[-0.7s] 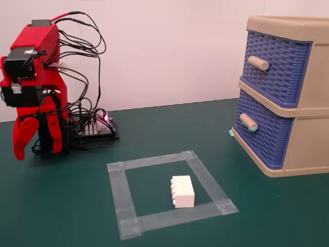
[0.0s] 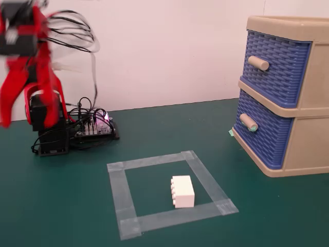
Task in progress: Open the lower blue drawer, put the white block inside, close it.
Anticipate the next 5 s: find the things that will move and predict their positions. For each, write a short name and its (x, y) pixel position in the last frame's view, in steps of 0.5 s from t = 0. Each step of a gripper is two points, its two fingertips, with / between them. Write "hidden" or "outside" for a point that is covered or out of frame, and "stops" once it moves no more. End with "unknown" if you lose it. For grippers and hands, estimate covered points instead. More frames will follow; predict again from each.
blue drawer with green-tipped handle: (291, 124) (291, 124) (286, 125) (279, 125) (272, 126) (245, 129) (239, 130) stops
white block: (183, 191) (183, 191) (183, 191) (183, 191) (183, 191) (183, 191) (183, 191) (183, 191) (183, 191) (167, 186) (201, 116)
red gripper: (6, 127)/(49, 126) (153, 146)/(176, 125) (194, 146)/(209, 124) (208, 141)/(219, 122) (222, 136)/(228, 120) (194, 139)/(202, 118) (148, 141)/(173, 118) (151, 168)/(184, 150) (167, 202)/(204, 189) (153, 195)/(183, 186) (190, 126)/(213, 112)

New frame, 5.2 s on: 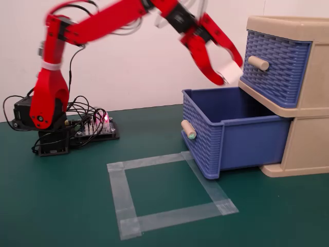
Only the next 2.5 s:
blue drawer with green-tipped handle: (239, 130) (239, 130) (239, 130) (281, 125) (291, 124) (291, 124)
red gripper: (222, 83)/(241, 65) (201, 84)/(229, 65) (163, 114)/(193, 109) (215, 132)/(240, 119) (153, 142)/(182, 130) (57, 151)/(92, 145)

